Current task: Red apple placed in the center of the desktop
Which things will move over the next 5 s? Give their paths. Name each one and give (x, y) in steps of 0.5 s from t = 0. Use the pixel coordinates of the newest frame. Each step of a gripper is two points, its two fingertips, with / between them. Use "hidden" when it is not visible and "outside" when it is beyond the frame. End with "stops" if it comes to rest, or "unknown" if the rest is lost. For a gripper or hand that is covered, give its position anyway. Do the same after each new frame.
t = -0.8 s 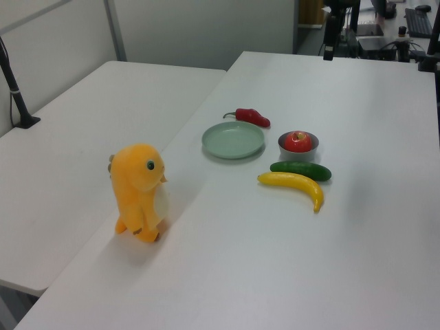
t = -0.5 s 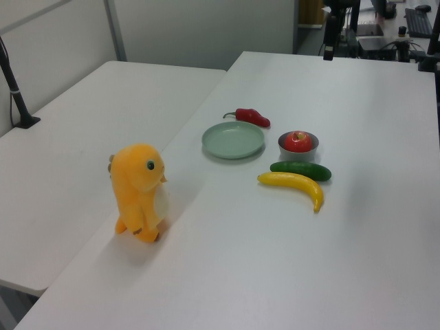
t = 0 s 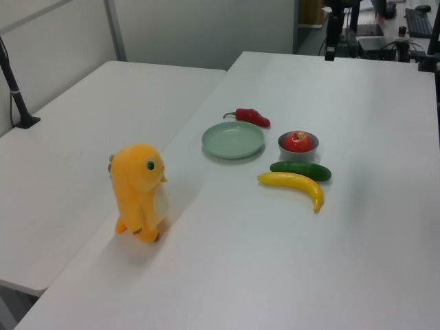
red apple: (298, 144) (298, 144) (298, 144) (298, 144) (298, 144) (298, 144) (298, 145) (296, 141) (296, 122) (309, 88) (325, 80)
gripper: (333, 47)/(329, 60) (325, 62)/(329, 75) (312, 80)/(314, 94) (304, 101)/(305, 116) (299, 117)/(298, 132) (299, 130)/(299, 147) (297, 137)/(297, 152) (297, 137)/(297, 150) (295, 114)/(294, 128) (306, 79)/(305, 90) (331, 65)/(332, 75)

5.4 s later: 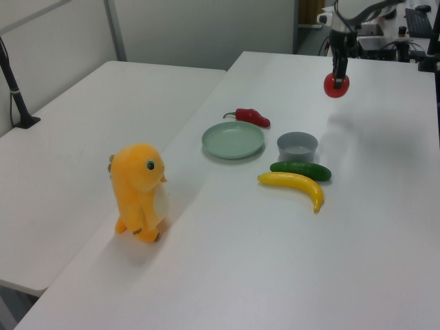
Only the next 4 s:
red apple: (336, 85) (332, 102) (332, 106) stops
gripper: (336, 78)/(338, 87) (332, 97)/(333, 108) (332, 98)/(333, 109) (331, 88)/(331, 100) (343, 34)/(335, 41) (341, 21)/(323, 24) (346, 39)/(329, 47) (339, 46)/(329, 56) (332, 43)/(324, 53)

